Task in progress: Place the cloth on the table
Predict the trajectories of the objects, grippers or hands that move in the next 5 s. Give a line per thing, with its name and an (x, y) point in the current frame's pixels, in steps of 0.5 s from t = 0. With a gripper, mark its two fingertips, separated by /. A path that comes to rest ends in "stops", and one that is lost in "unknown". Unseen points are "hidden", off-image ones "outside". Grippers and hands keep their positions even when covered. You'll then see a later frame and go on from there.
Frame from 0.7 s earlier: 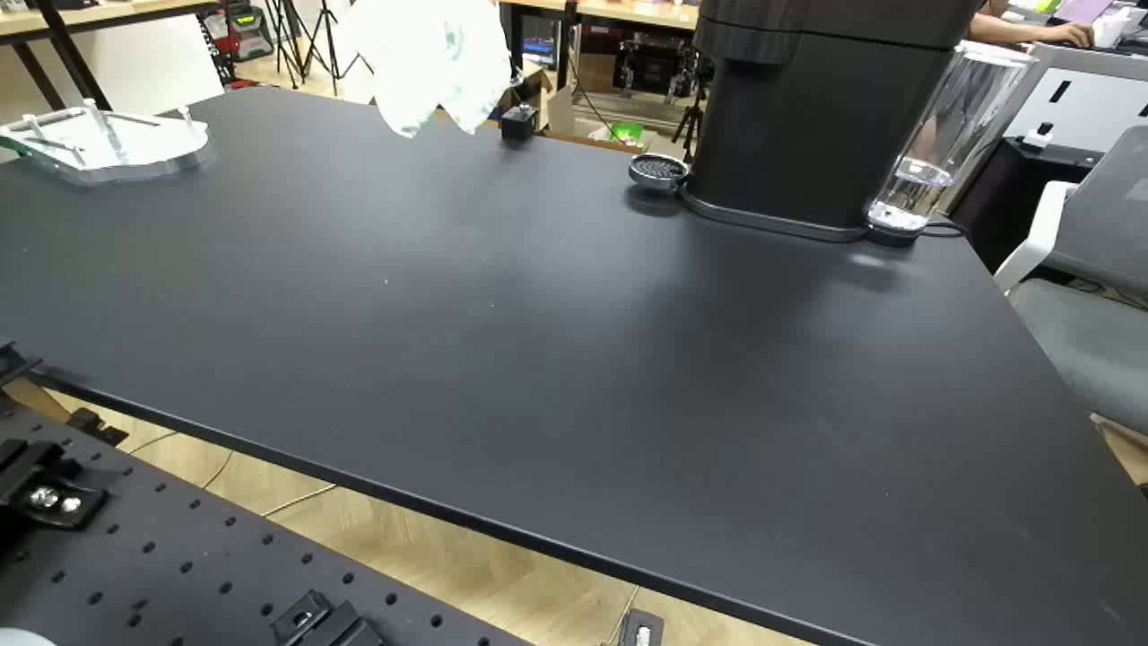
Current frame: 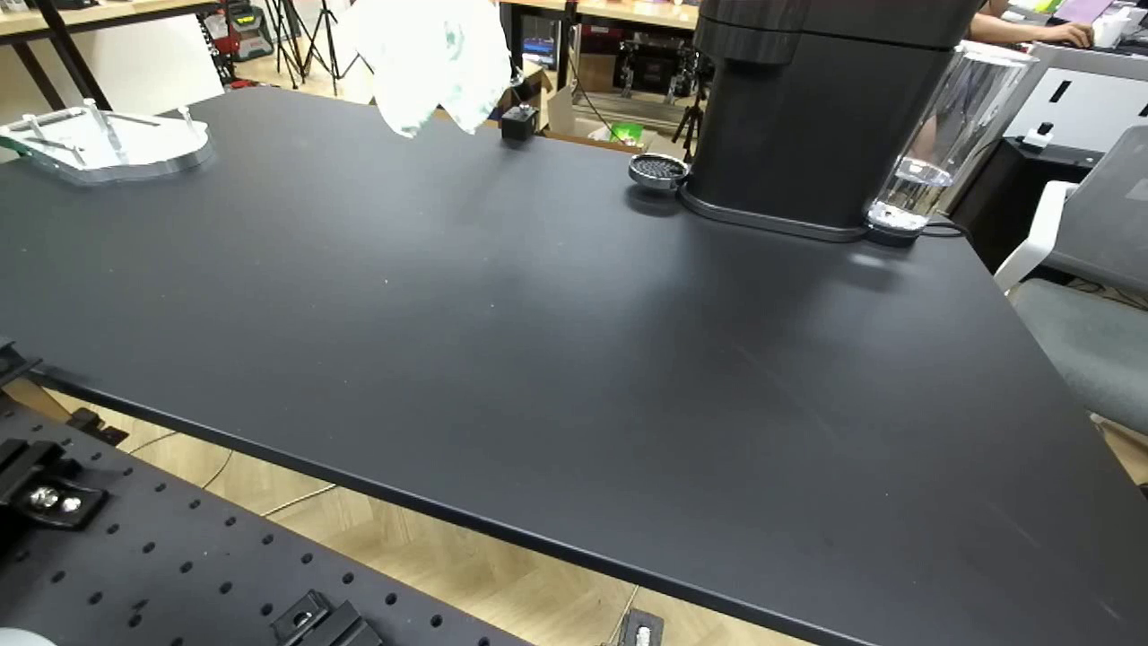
white cloth with green pattern: (432, 54) (432, 54) (432, 54) (432, 54) (432, 54) (435, 53) (445, 60) (458, 88) (477, 123) (526, 200) (521, 231)
black robot gripper: outside outside outside outside outside (414, 46)/(443, 45) (444, 49)/(447, 49) (473, 64)/(477, 64) (499, 80)/(505, 81) (500, 101)/(529, 111) (490, 105)/(533, 115)

